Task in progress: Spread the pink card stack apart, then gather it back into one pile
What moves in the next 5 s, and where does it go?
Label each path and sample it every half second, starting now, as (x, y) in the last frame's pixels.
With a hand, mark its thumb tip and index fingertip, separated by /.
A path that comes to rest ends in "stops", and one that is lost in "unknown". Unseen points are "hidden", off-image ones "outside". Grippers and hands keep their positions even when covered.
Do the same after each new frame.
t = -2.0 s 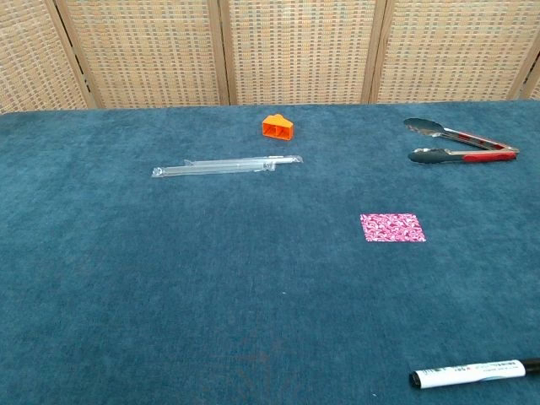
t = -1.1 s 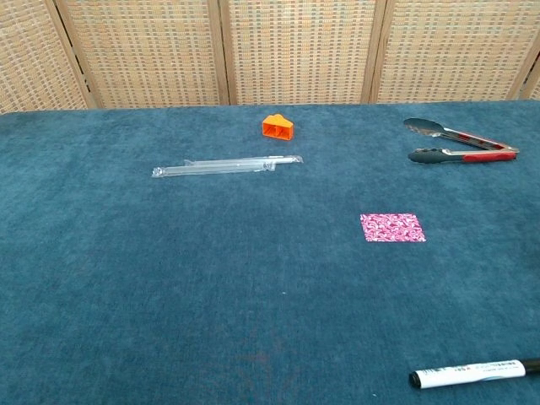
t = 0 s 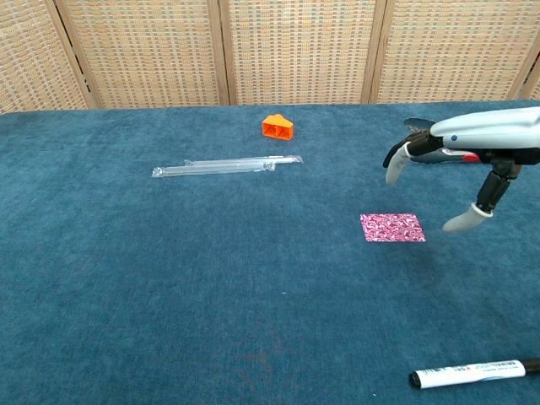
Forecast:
pink patterned card: (392, 227) (392, 227) (392, 227) (403, 227) (425, 226) (435, 224) (435, 224) (438, 224) (454, 222) (472, 217) (472, 217)
pink patterned card: (392, 228) (392, 228) (392, 228) (397, 228) (403, 227) stops
right robot hand: (444, 229)/(390, 183) (431, 255)/(379, 213) (438, 267)/(386, 228) (454, 268)/(401, 231) (486, 265)/(431, 230) (515, 255)/(460, 222) (501, 249)/(446, 217) (492, 260)/(438, 228) (509, 257)/(456, 226) (523, 250)/(471, 219) (490, 251)/(438, 220)

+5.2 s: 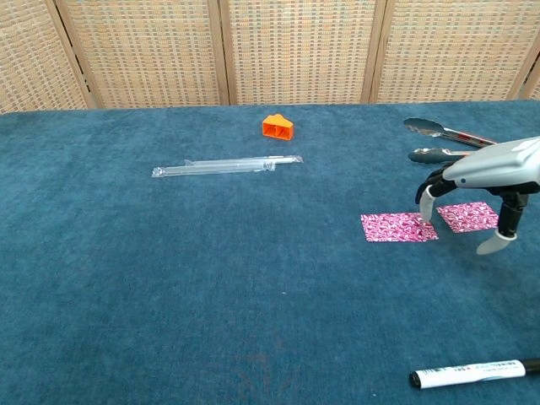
pink patterned card: (406, 227) (407, 227) (415, 231) (423, 235) (423, 235) (425, 236) (438, 244) (455, 253) (457, 254) stops
right robot hand: (478, 251)/(425, 220) (465, 261)/(414, 230) (481, 268)/(426, 237) (510, 275)/(449, 242) (504, 267)/(442, 233) (490, 274)/(432, 242) (508, 285)/(446, 252) (536, 297)/(471, 263) (538, 288)/(472, 253) (537, 290)/(470, 255) (538, 296)/(477, 262)

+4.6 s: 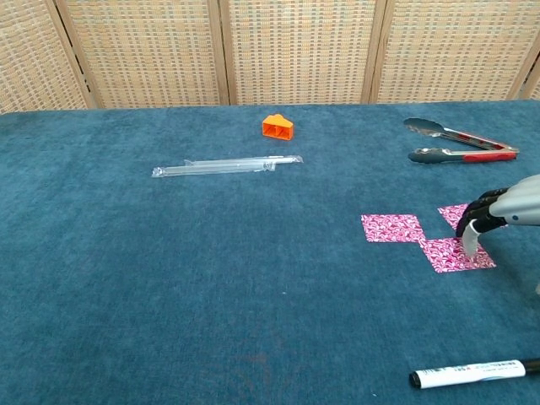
right robot hand: (537, 291)/(470, 256) (538, 298)/(479, 264) (538, 287)/(479, 255) (502, 223)/(462, 197) (492, 218)/(457, 193) (489, 216)/(459, 191) (499, 220)/(471, 196) (498, 225)/(471, 200) stops

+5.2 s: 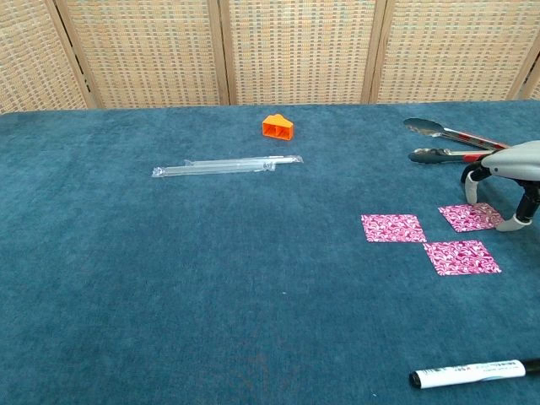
pink patterned card: (472, 217) (474, 215) (472, 208) (461, 206) (449, 208) (448, 220) (466, 244) (466, 251) (462, 251) (459, 250) (455, 250)
right robot hand: (496, 229)/(472, 203) (498, 227)/(474, 202) (496, 220)/(472, 195) (486, 219)/(464, 194) (471, 221)/(453, 196) (472, 232)/(450, 205) (492, 257)/(467, 227) (493, 264)/(468, 235) (490, 263)/(466, 235) (487, 263)/(459, 232) (485, 253)/(446, 214)

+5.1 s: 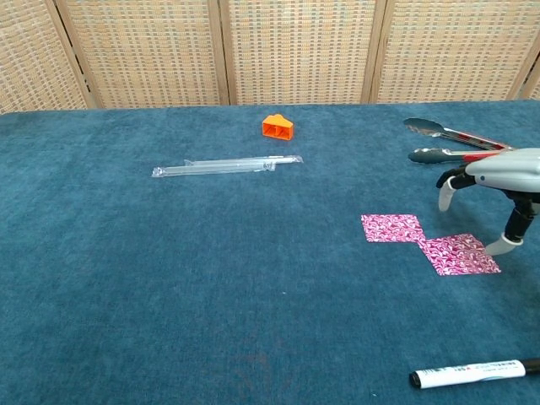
right robot hand: (485, 251)/(443, 210) (433, 235)/(401, 194) (410, 237)/(384, 198) (409, 244)/(383, 205) (409, 240)/(384, 203) (411, 232)/(386, 195) (410, 240)/(384, 204) (409, 238)/(386, 205) stops

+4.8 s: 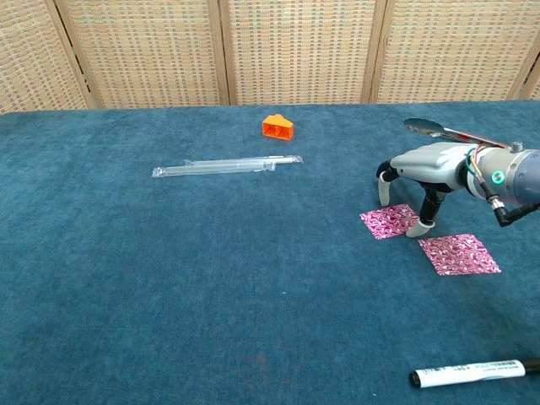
pink patterned card: (391, 221) (391, 221) (391, 221) (392, 221) (393, 222) (392, 222) (392, 222) (392, 221) (390, 218) (397, 208) (435, 221)
right robot hand: (406, 235)/(385, 205) (407, 235)/(385, 206) (408, 236)/(386, 206) (410, 236)/(389, 206) (412, 236)/(391, 206) (410, 236)/(390, 207) (409, 235)/(390, 207) (409, 234)/(390, 206) (406, 231)/(388, 203) (415, 222)/(395, 194) (455, 236)/(433, 205)

